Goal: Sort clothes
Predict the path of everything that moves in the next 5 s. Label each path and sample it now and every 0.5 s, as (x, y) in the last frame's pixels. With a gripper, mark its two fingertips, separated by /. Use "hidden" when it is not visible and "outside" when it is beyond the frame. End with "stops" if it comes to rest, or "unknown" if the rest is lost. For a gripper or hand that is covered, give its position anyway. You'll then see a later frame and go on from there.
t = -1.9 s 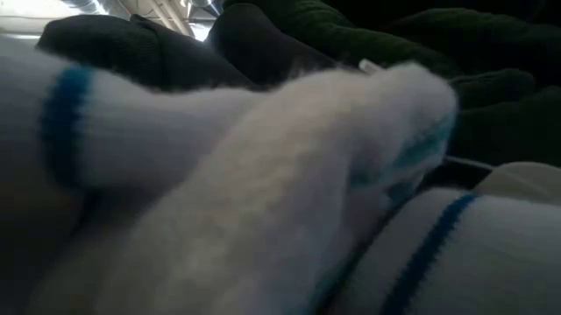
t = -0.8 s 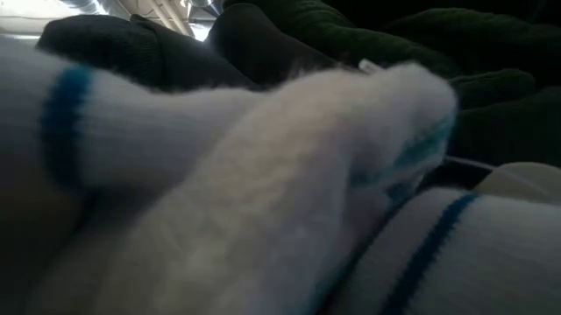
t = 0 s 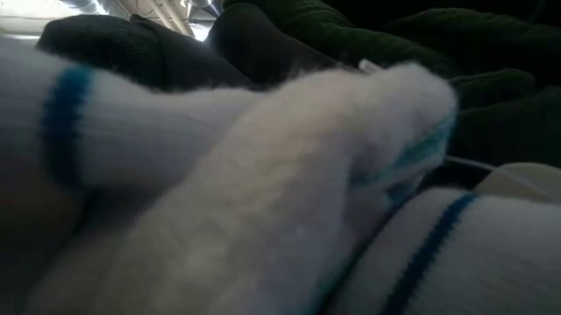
white sock with blue stripes: (465, 258) (465, 258) (465, 258) (460, 254) (479, 154) hidden hidden hidden hidden hidden hidden
white sock with blue stripes: (193, 184) (193, 184) (193, 184) (188, 192) (188, 196) stops
robot gripper: outside outside (552, 149)/(500, 140) (557, 245)/(535, 232) outside outside outside outside outside outside outside

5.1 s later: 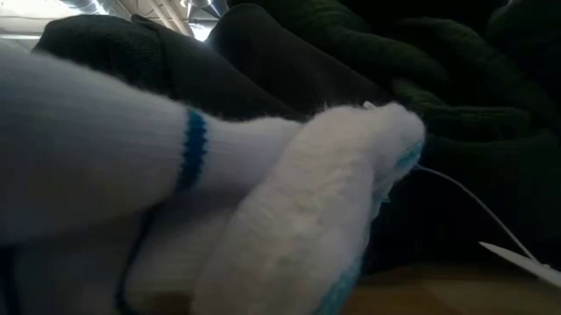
white sock with blue stripes: (188, 198) (188, 198) (183, 208) (178, 217) (181, 223) (180, 141) (167, 18) hidden hidden hidden hidden
robot gripper: outside outside outside outside (366, 246)/(273, 214) (342, 227)/(302, 219) outside outside outside outside outside

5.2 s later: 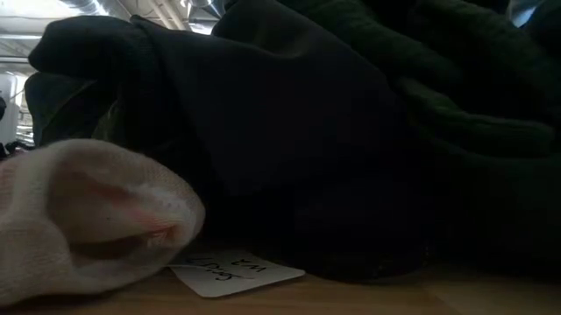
pale pink sock: (88, 219) (88, 219) (88, 219) (88, 219) (96, 245) (61, 44) hidden hidden (261, 33) hidden hidden
dark green garment: (460, 105) (460, 105) (462, 105) (469, 107) (473, 109) stops
robot gripper: outside outside outside (4, 79)/(145, 123) (22, 219)/(57, 214) outside outside outside (261, 22)/(279, 22) outside outside

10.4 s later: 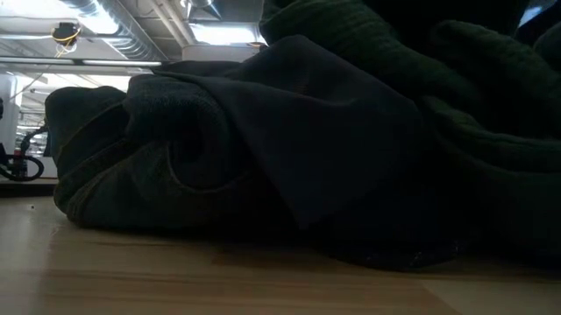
dark green garment: (465, 105) (465, 105) (465, 105) (465, 105) (467, 102) (469, 102) (470, 104) (472, 95) (466, 81) (394, 107) (324, 33)
robot gripper: outside outside outside outside (342, 53)/(430, 57) (361, 58)/(422, 61) (384, 55)/(409, 55) (377, 13)/(399, 13) outside outside outside

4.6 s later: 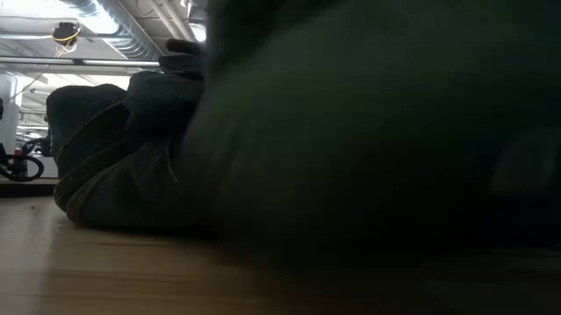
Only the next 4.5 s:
dark green garment: (377, 114) (311, 13) (289, 28) (306, 24) (294, 20) (272, 18) (271, 32) (288, 46) (279, 48) hidden
robot gripper: outside outside outside outside outside outside outside (291, 16)/(306, 19) (288, 26)/(303, 31) outside

